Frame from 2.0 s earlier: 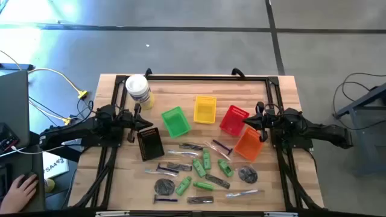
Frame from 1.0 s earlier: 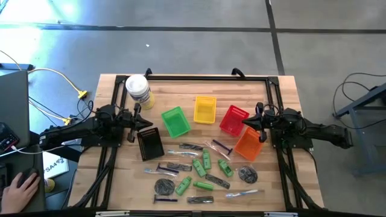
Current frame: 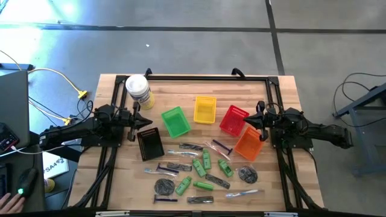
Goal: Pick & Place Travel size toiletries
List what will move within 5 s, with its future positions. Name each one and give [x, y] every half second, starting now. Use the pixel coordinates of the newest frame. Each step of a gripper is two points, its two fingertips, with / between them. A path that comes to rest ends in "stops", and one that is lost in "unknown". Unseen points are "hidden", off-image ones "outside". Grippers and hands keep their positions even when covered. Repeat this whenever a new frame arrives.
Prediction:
robot's left gripper: [153, 122]/[153, 122] [154, 118]/[154, 118] [154, 117]/[154, 117] [154, 117]/[154, 117] [154, 116]/[154, 116] stops
robot's right gripper: [244, 119]/[244, 119] [244, 119]/[244, 119] [244, 119]/[244, 119] [243, 119]/[243, 119] [247, 117]/[247, 117] [238, 124]/[238, 124] [227, 145]/[227, 145] [224, 167]/[227, 159] [220, 167]/[227, 158] [218, 165]/[226, 157] [220, 173]/[228, 165]

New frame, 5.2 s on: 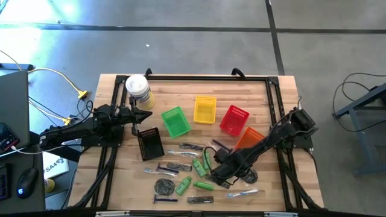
small green bottle: hidden hidden hidden hidden hidden [210, 157] [222, 142] [230, 128] [235, 124] [232, 116] [217, 105]
robot's right gripper: [220, 173]/[228, 165] [221, 175]/[229, 167] [219, 172]/[227, 164] [220, 173]/[228, 166] [222, 171]/[225, 168] [215, 162]/[218, 158] [221, 146]/[222, 141] [231, 129]/[231, 124] [235, 129]/[235, 125] [234, 116]/[234, 113] [214, 104]/[216, 102]

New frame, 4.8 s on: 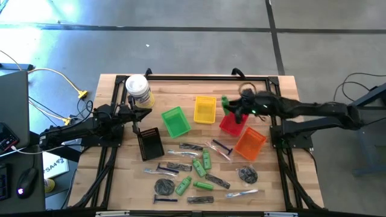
small green bottle: [226, 105] [204, 105] [203, 110] [205, 108] [204, 108] [203, 110] stops
robot's right gripper: [224, 106]/[226, 103] [202, 106]/[205, 105] [201, 111]/[204, 110] [202, 107]/[205, 107] [201, 109]/[204, 109] [199, 109]/[205, 108] [215, 85]/[216, 80] [242, 109]/[242, 109] [244, 116]/[244, 116] [243, 119]/[243, 119] [243, 121]/[243, 121]

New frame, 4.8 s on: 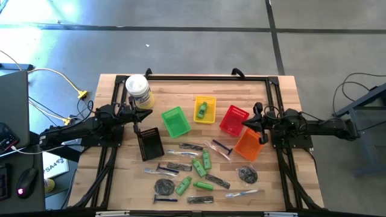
robot's left gripper: [153, 112]/[153, 112] [153, 112]/[153, 112] [153, 112]/[153, 112] [153, 112]/[153, 112] [153, 112]/[153, 112] [153, 112]/[153, 112] [153, 113]/[153, 113] [161, 119]/[161, 119] [182, 140]/[181, 143] [181, 149]/[179, 156] [180, 150]/[178, 156]

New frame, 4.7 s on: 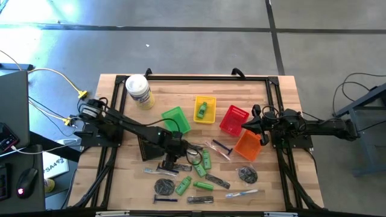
wrapped toothbrush: [183, 153] [183, 153] [183, 153] [181, 151] [171, 141] [161, 132] [152, 130] [153, 129] [155, 122] [166, 121] [178, 121]
robot's left gripper: [180, 150]/[178, 157] [179, 150]/[177, 156] [179, 150]/[179, 153] [176, 150]/[176, 151] [173, 141]/[172, 141] [160, 131]/[160, 132] [156, 131]/[156, 131] [156, 130]/[156, 131] [158, 117]/[158, 118] [176, 115]/[176, 116] [181, 121]/[181, 122]

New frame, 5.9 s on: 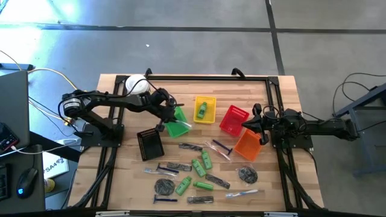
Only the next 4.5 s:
robot's left gripper: [177, 121]/[177, 122] [175, 120]/[175, 121] [175, 121]/[174, 124] [177, 116]/[174, 124] [184, 120]/[180, 129] [173, 127]/[173, 127] [159, 124]/[159, 124] [158, 128]/[158, 128] stops

